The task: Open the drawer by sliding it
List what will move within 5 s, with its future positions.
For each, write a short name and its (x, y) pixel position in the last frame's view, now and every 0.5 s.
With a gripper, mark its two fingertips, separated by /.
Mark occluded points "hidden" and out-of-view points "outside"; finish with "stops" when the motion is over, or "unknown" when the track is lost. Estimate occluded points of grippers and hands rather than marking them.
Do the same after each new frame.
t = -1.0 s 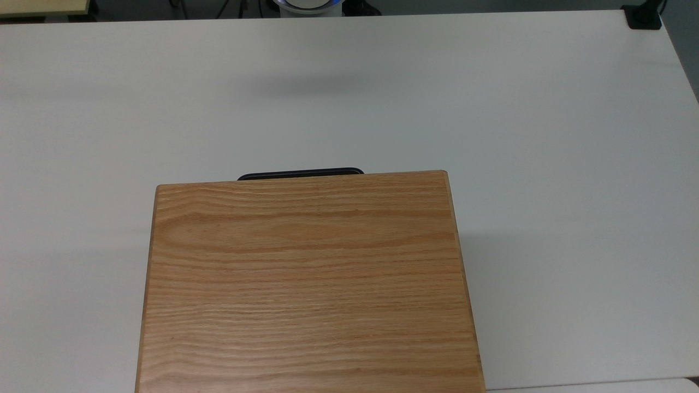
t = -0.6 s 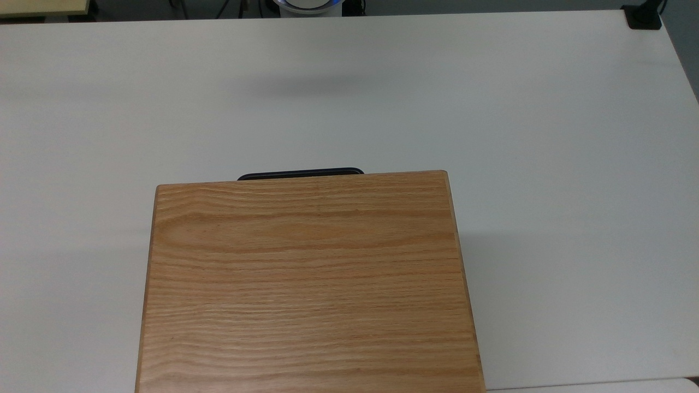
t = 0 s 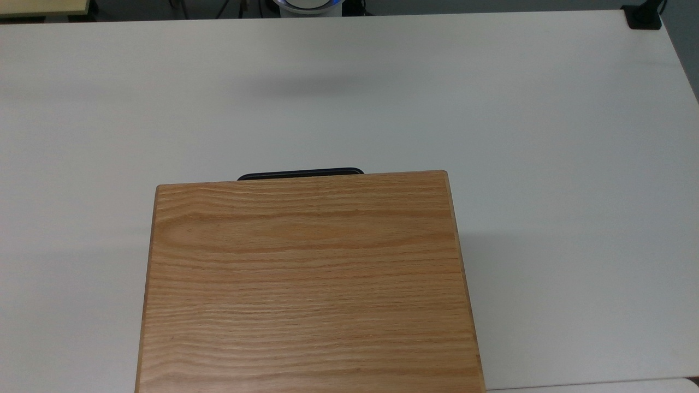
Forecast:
wooden drawer with black handle: (306, 269) (306, 269) (306, 269) (306, 269) (306, 269) (306, 269) (306, 269) (306, 269) (304, 248) (302, 200) (300, 159)
gripper: (183, 7)/(246, 11) (183, 7)/(246, 11) (203, 17)/(258, 33) (242, 56)/(256, 81) (275, 99)/(275, 119) (298, 159)/(300, 176) (309, 179)/(311, 189) (308, 185)/(309, 190) (306, 167)/(307, 172) (304, 121)/(305, 124) (302, 88)/(303, 91)

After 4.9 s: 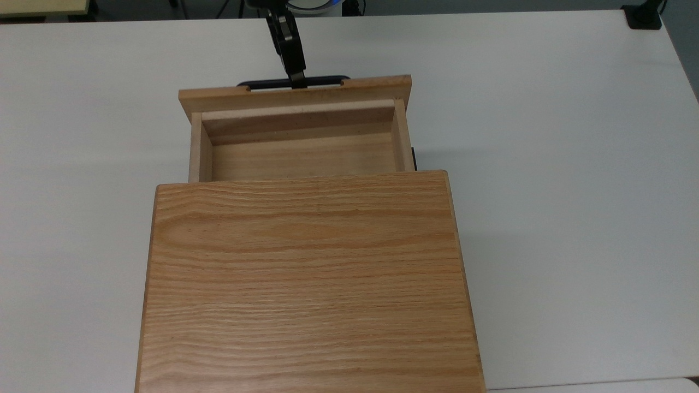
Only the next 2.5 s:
wooden drawer with black handle: (300, 165) (296, 134) (298, 127) stops
gripper: (302, 93)/(304, 96) (298, 66)/(300, 69) (296, 44)/(307, 54) outside (222, 4)/(283, 7) (213, 27)/(275, 31)

